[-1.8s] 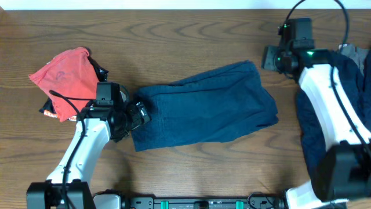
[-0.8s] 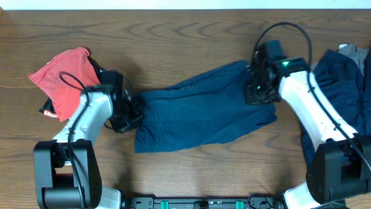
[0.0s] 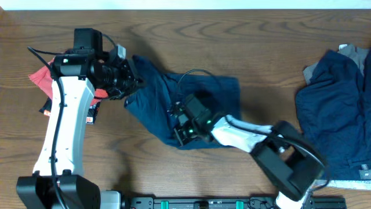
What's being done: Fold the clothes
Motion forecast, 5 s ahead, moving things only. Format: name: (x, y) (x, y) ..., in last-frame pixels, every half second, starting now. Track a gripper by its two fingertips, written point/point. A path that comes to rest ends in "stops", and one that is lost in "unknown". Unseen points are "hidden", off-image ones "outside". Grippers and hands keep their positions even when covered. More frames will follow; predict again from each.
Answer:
navy blue shorts: (183, 107) (188, 107) (198, 107) (210, 108) (214, 113) (212, 115) (210, 118) (216, 117) (220, 115) (221, 116) (215, 112)
robot's left gripper: (145, 83)/(146, 82) (146, 84)/(147, 83) (165, 83)/(166, 82) (208, 88)/(209, 88) (199, 76)/(211, 73) (183, 67)/(194, 65) (177, 100)/(188, 98) (167, 127)/(180, 123) (176, 86)/(200, 85) (188, 97)/(209, 96) (209, 108)/(210, 108)
robot's right gripper: (172, 135)/(172, 135) (183, 125)/(187, 123) (237, 122)/(239, 122) (239, 130)/(240, 130) (268, 116)/(271, 117) (238, 113)/(242, 113) (232, 141)/(236, 141) (247, 110)/(254, 111) (249, 110)/(259, 111) (250, 110)/(259, 112) (251, 112)/(261, 113)

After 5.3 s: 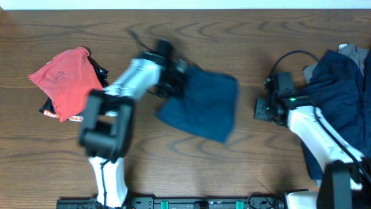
navy blue shorts: (201, 103) (113, 76) (75, 74) (74, 80) stops
robot's left gripper: (177, 92)/(178, 91) (74, 52)/(75, 52) (33, 81)/(51, 60) (63, 70)/(81, 51) (120, 115)/(148, 107) (121, 129)/(149, 123) (92, 138)/(124, 134) (88, 144)/(120, 140) stops
robot's right gripper: (259, 108)/(270, 110) (268, 102)/(279, 104) (267, 104)/(280, 106) (259, 92)/(276, 95) (249, 116)/(275, 120) (257, 117)/(286, 122) (280, 134)/(311, 141) (278, 147)/(309, 154) (273, 128)/(305, 128) (261, 118)/(293, 113) (258, 120)/(290, 113)

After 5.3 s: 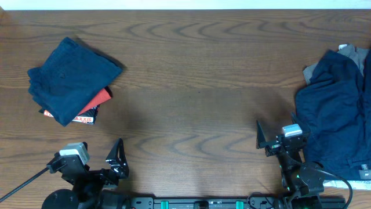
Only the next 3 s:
robot's left gripper: (88, 144)/(120, 140) (82, 153)/(114, 144) (88, 135)/(115, 123) (90, 125)/(116, 115) (93, 123)/(120, 115) stops

